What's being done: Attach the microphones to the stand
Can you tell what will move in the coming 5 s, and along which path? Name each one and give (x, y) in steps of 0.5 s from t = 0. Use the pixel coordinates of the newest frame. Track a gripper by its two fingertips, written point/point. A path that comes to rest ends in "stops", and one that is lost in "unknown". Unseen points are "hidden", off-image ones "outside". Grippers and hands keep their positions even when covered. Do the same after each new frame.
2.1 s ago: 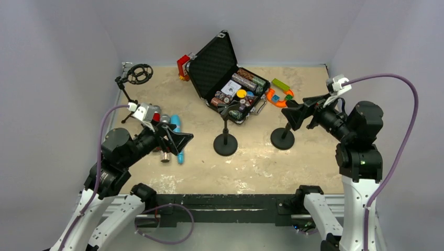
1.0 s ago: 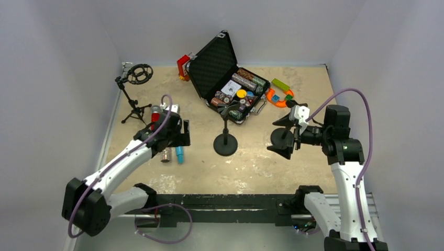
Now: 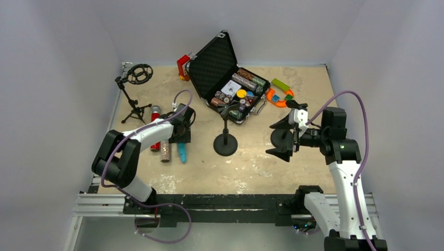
blue microphone: (180, 138) (184, 133) (188, 109) (202, 77) (244, 68) (259, 67) (263, 72) (261, 84) (250, 92) (246, 95) (247, 97)
robot's left gripper: (176, 141)/(185, 141) (181, 139)/(188, 139) (184, 118)/(191, 119) (202, 88)/(207, 93) (244, 77)/(248, 82) (259, 76)/(264, 81) (262, 80)/(267, 85) (209, 105)/(221, 126) (208, 119)/(218, 141) (216, 109)/(225, 131) (211, 109)/(220, 132)
robot's right gripper: (266, 150)/(270, 127) (268, 150)/(271, 126) (269, 144)/(271, 120) (262, 136)/(260, 110) (255, 116)/(254, 94) (249, 104)/(248, 91) (248, 102)/(247, 96) (252, 112)/(251, 104) (249, 113)/(249, 105) (246, 115)/(246, 108) (247, 119)/(246, 111)

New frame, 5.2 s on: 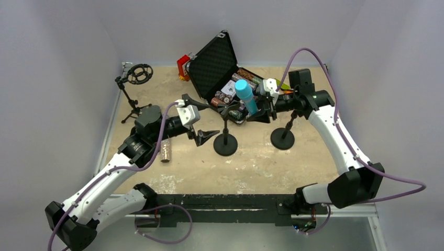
blue microphone: (247, 98) (246, 96) (243, 91) (241, 89) (235, 95) (234, 97) (237, 99) (237, 99) (237, 99) (235, 96) (249, 71)
black round-base microphone stand: (225, 134) (225, 134) (225, 134) (227, 134) (227, 134) (228, 135) (228, 135) (228, 135) (228, 135) (229, 134) (237, 112)
robot's left gripper: (210, 107)/(219, 130) (215, 104)/(221, 128) (222, 99)/(227, 121) (225, 104)/(227, 112) (225, 106)/(227, 113) (226, 108)/(228, 115) (220, 103)/(228, 120) (200, 112)/(210, 133) (186, 124)/(199, 142) (182, 127)/(195, 145) (181, 128)/(194, 145)
robot's right gripper: (247, 119)/(246, 111) (246, 116)/(245, 108) (243, 112)/(242, 105) (242, 110)/(241, 103) (236, 116)/(235, 109) (234, 120)/(232, 113) (233, 125)/(230, 112) (238, 118)/(234, 101) (237, 116)/(233, 101) (234, 109)/(232, 100) (242, 84)/(242, 74)

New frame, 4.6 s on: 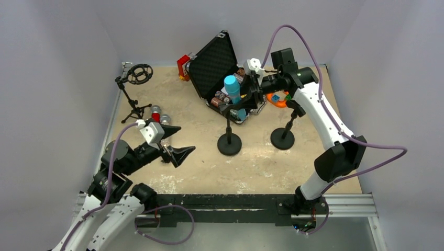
blue microphone: (234, 96) (255, 61) (297, 39) (320, 63) (331, 68) (336, 73) stops
black round-base microphone stand: (230, 133) (240, 104) (276, 84) (300, 104) (308, 101) (310, 103) stops
robot's left gripper: (181, 128)/(195, 145) (181, 128)/(194, 146) (182, 129)/(195, 146) (185, 127)/(198, 144) (186, 127)/(199, 143) (187, 128)/(200, 143) (185, 129)/(198, 145) (184, 127)/(198, 142) (188, 124)/(202, 138) stops
robot's right gripper: (234, 106)/(232, 97) (251, 72)/(252, 62) (290, 47)/(296, 40) (313, 68)/(322, 65) (322, 73)/(331, 70) (322, 78)/(337, 72) (328, 82)/(350, 72) (318, 92)/(340, 77) (300, 114)/(318, 95) (295, 123)/(311, 106) (293, 127)/(308, 111)

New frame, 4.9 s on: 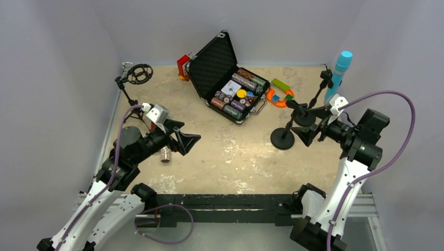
black round-base microphone stand: (287, 128) (287, 128) (287, 128) (287, 128) (286, 128) (286, 128) (274, 137) (256, 146) stops
robot's left gripper: (185, 123)/(200, 135) (183, 124)/(199, 135) (184, 125)/(200, 136) (185, 125)/(200, 137) (185, 125)/(200, 137) (185, 124)/(201, 136) (185, 124)/(201, 136) (184, 125)/(200, 136) (183, 127)/(199, 139) (180, 133)/(197, 140) (170, 135)/(191, 139)
robot's right gripper: (293, 127)/(308, 110) (293, 128)/(307, 112) (291, 133)/(304, 117) (287, 129)/(298, 113) (285, 126)/(294, 111) (286, 118)/(288, 114) (274, 126)/(275, 121) (255, 138)/(254, 132) (254, 144)/(252, 129) (271, 143)/(274, 123) (277, 144)/(286, 124)

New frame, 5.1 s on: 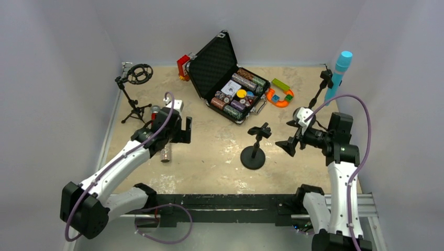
glittery silver microphone: (165, 137) (165, 137) (165, 137) (171, 138) (176, 139) (178, 140) (199, 117) (220, 80) (248, 73) (252, 75) (252, 82)
robot's left gripper: (168, 133)/(189, 135) (163, 136)/(179, 137) (161, 137)/(175, 137) (167, 140)/(175, 139) (173, 141)/(182, 141) (175, 142)/(183, 142) (189, 130)/(196, 130) (222, 87)/(227, 92) (251, 81)/(256, 87) (255, 82)/(260, 88) (255, 74)/(259, 84)
robot's right gripper: (276, 142)/(287, 124) (276, 142)/(287, 124) (276, 142)/(287, 124) (276, 141)/(288, 124) (277, 141)/(289, 124) (278, 140)/(291, 123) (286, 125)/(301, 104) (267, 127)/(269, 101) (251, 117)/(249, 97) (246, 114)/(245, 107) (246, 121)/(244, 113)

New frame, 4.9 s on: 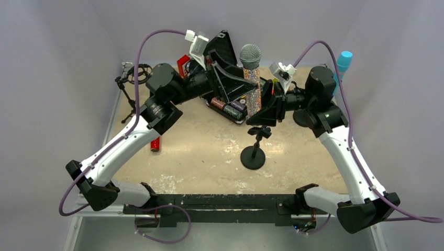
glittery silver microphone: (252, 81) (243, 91) (210, 114) (219, 125) (240, 119) (247, 116) (253, 121) (257, 122) stops
robot's left gripper: (253, 74)/(258, 84) (258, 81)/(261, 87) (214, 109)/(217, 120) (226, 119)/(228, 129) (248, 113)/(249, 122) (256, 111)/(256, 119) (262, 117)/(262, 126) (266, 118)/(265, 127) (266, 116)/(266, 126) stops
robot's right gripper: (246, 120)/(244, 112) (247, 129)/(244, 114) (264, 132)/(266, 105) (262, 137)/(260, 112) (261, 139)/(259, 120) (261, 137)/(260, 127) (262, 137)/(261, 129) (262, 137)/(261, 129) (262, 137)/(261, 129) (262, 140)/(260, 127) (262, 136)/(261, 129)

